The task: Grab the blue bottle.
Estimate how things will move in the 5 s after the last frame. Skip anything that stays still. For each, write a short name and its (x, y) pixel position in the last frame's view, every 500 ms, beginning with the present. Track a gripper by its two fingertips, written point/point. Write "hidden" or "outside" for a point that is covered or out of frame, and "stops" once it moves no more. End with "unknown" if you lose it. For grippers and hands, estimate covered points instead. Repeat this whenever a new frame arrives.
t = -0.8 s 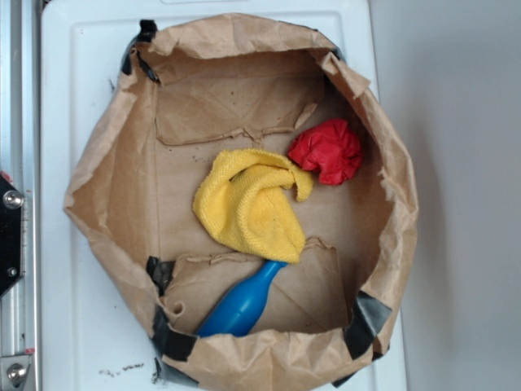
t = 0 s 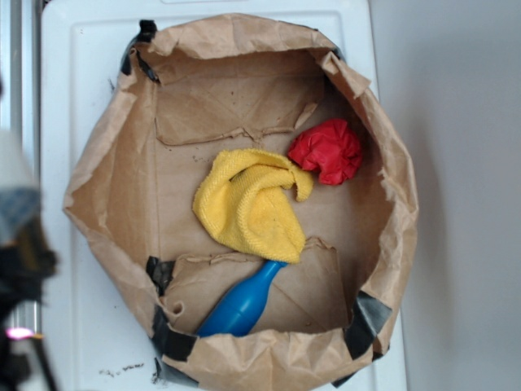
blue plastic bottle: (237, 308) (237, 308) hidden (237, 308) (237, 308) (237, 308) (238, 310) (239, 312) (241, 311) (272, 284) (301, 258)
black robot gripper: outside (178, 265)/(258, 349) (234, 224)/(305, 303) (232, 200)/(303, 279) (220, 204)/(287, 275) (206, 233)/(267, 294) (195, 265)/(252, 323) (200, 282)/(256, 340) (216, 292)/(258, 333) (252, 263)/(292, 298) (281, 231)/(327, 267)

